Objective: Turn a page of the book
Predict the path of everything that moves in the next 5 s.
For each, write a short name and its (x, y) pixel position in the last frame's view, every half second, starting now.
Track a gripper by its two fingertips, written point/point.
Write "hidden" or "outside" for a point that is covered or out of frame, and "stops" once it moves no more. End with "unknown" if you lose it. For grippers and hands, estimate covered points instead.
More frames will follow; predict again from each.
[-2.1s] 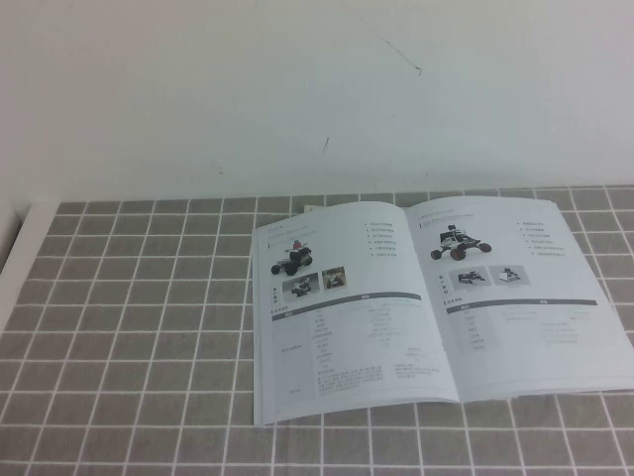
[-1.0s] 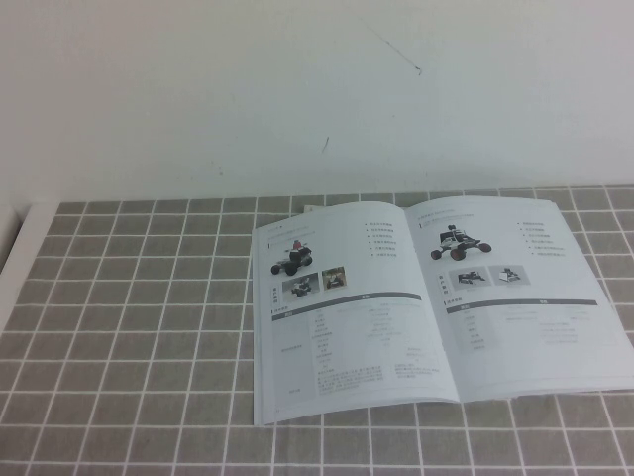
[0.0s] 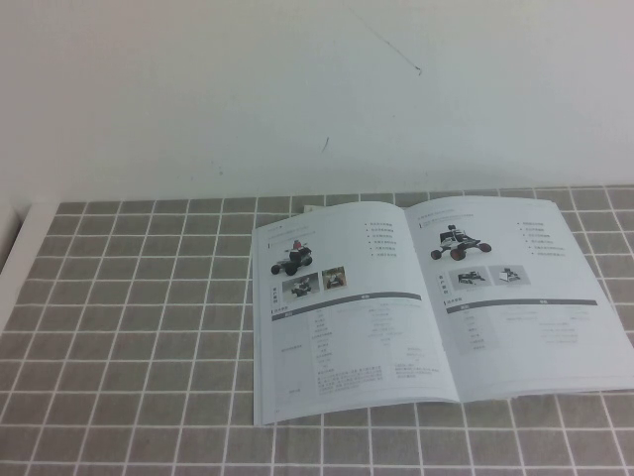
robot's left gripper: outside outside outside (81, 249)/(81, 249) (186, 245)/(186, 245) (323, 263)/(323, 263) (331, 332)/(331, 332) (331, 347)/(331, 347) stops
robot's right gripper: outside outside outside outside outside outside (613, 320)/outside (598, 307)/(622, 307) (592, 320)/(616, 321) (592, 319)/(615, 319) (554, 298)/(574, 301)

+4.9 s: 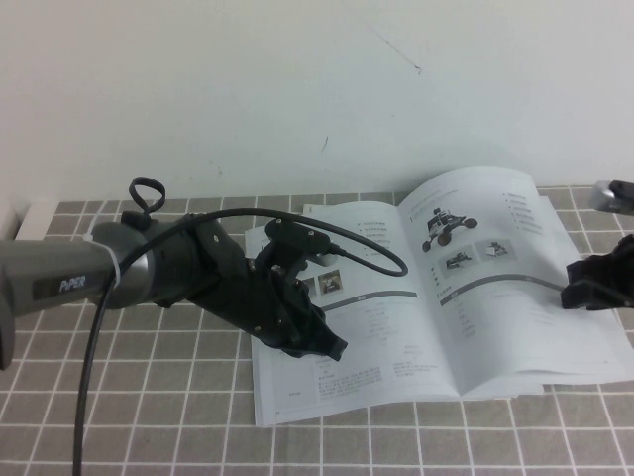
robot's right gripper: (562, 304)/(583, 305) (506, 262)/(520, 266) (569, 255)/(596, 255) (571, 289)/(598, 289) (577, 296)/(605, 294) (572, 300)/(600, 298) (526, 257)/(547, 259) (576, 294)/(604, 293) (576, 300)/(604, 299) (576, 297)/(604, 298) (578, 291)/(607, 292)

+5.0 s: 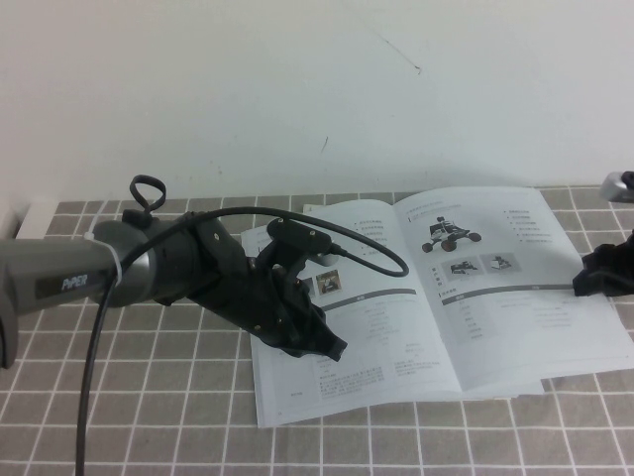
robot's right gripper: (578, 291)/(607, 292) (558, 290)/(585, 292) (517, 257)/(536, 262) (574, 272)/(601, 271) (577, 300)/(604, 300) (554, 286)/(579, 288) (543, 275)/(567, 278) (569, 290)/(595, 289) (547, 285)/(569, 284) (542, 284)/(565, 281) (573, 296)/(599, 294)

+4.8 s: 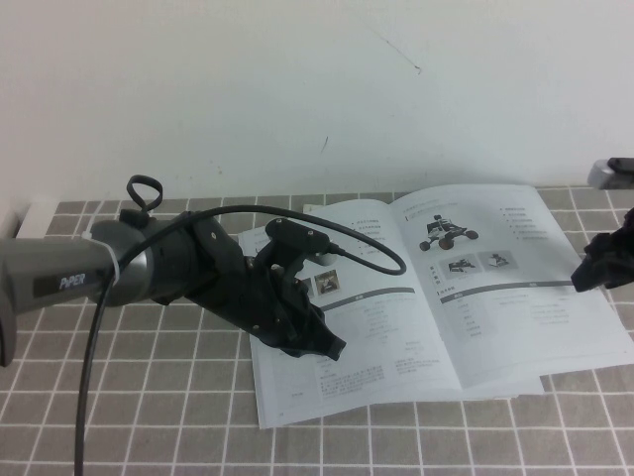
robot's left gripper: (335, 355)/(335, 355) (335, 355)/(335, 355) (335, 355)/(335, 355) (335, 356)/(335, 356) (335, 356)/(335, 356) (335, 356)/(335, 356) (335, 356)/(335, 356) (335, 348)/(335, 348) (363, 245)/(363, 245) (392, 167)/(392, 167) (357, 305)/(357, 305)
robot's right gripper: (575, 286)/(601, 284) (559, 292)/(582, 291) (500, 277)/(518, 277) (407, 301)/(423, 296) (370, 254)/(379, 247) (355, 103)/(361, 92) (426, 148)/(428, 147) (471, 246)/(471, 246) (450, 293)/(450, 293) (447, 309)/(447, 309) (462, 316)/(462, 316)

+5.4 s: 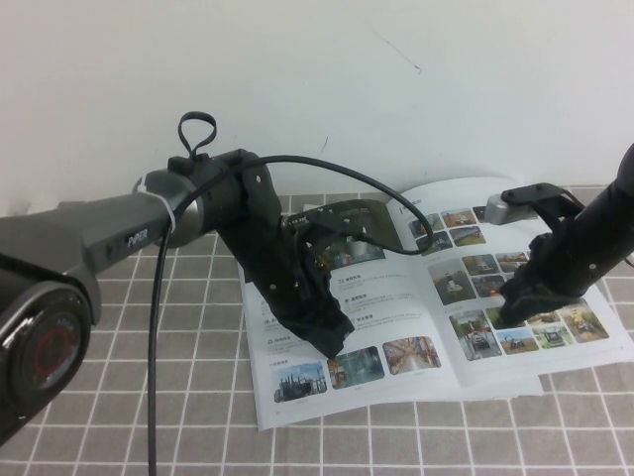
robot's left gripper: (337, 352)/(337, 352) (312, 330)/(312, 330) (295, 305)/(295, 305) (260, 128)/(260, 128) (130, 199)/(130, 199) (87, 394)/(87, 394) (99, 436)/(99, 436) outside outside outside outside
robot's right gripper: (505, 319)/(505, 319) (529, 354)/(529, 354) (527, 313)/(527, 313) (598, 134)/(598, 134) outside outside outside outside outside outside outside

